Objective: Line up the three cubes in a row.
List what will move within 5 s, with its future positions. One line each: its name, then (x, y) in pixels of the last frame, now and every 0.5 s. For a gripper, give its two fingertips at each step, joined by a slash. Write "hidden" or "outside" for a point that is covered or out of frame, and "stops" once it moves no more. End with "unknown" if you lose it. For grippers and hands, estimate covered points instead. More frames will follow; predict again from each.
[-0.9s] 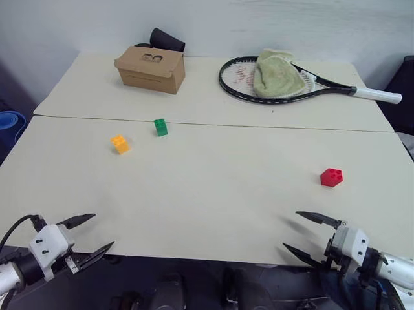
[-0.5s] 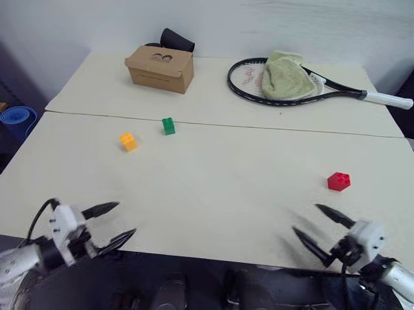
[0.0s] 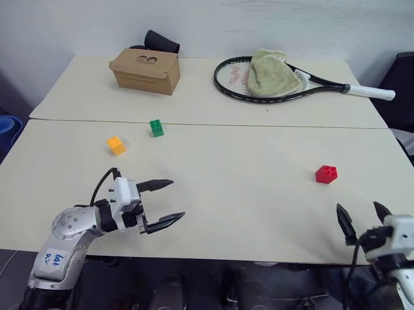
red cube block: (326, 174) (329, 175) (311, 179) (263, 188) (250, 189) (252, 189) stops
green cube block: (156, 128) (157, 127) (158, 127) (158, 127) (154, 128) (156, 127) hidden hidden hidden hidden (191, 161)
left gripper: (174, 181)/(186, 212) (179, 187)/(190, 218) (179, 189)/(191, 219) (175, 191)/(186, 221) (142, 197)/(159, 223) (60, 216)/(90, 225) (77, 189)/(107, 192) (120, 150)/(146, 150) (152, 129)/(171, 129) (170, 141)/(184, 147) (187, 153)/(198, 165)
right gripper: (374, 201)/(338, 203) (343, 179)/(328, 187) (311, 173)/(306, 184) (262, 179)/(260, 194) (256, 167)/(257, 195) (276, 160)/(268, 189) (282, 157)/(269, 186) (284, 154)/(268, 183) (286, 154)/(269, 184) (291, 160)/(275, 192) (296, 165)/(281, 199)

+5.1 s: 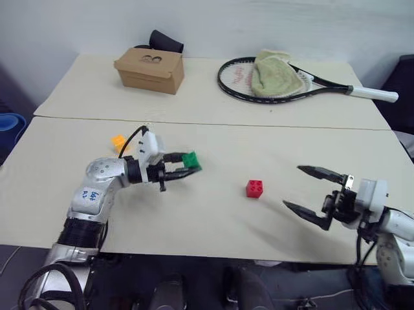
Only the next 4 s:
green cube block: (191, 161) (215, 187) (223, 186) (220, 186) stops
yellow cube block: (120, 144) (122, 143) (125, 143) (120, 144) (122, 144) (118, 145) (116, 146) (126, 147) (166, 177)
left gripper: (191, 155)/(201, 169) (219, 181)/(219, 195) (226, 181)/(225, 196) (180, 173)/(187, 196) (49, 203)/(80, 208) (96, 130)/(118, 141) (114, 140)/(133, 153) (124, 141)/(134, 150) (168, 169)/(169, 182)
right gripper: (297, 167)/(283, 201) (294, 181)/(284, 216) (294, 184)/(282, 220) (292, 182)/(282, 218) (285, 176)/(274, 211) (283, 163)/(269, 194) (299, 168)/(278, 199) (299, 166)/(278, 197) (293, 175)/(279, 210)

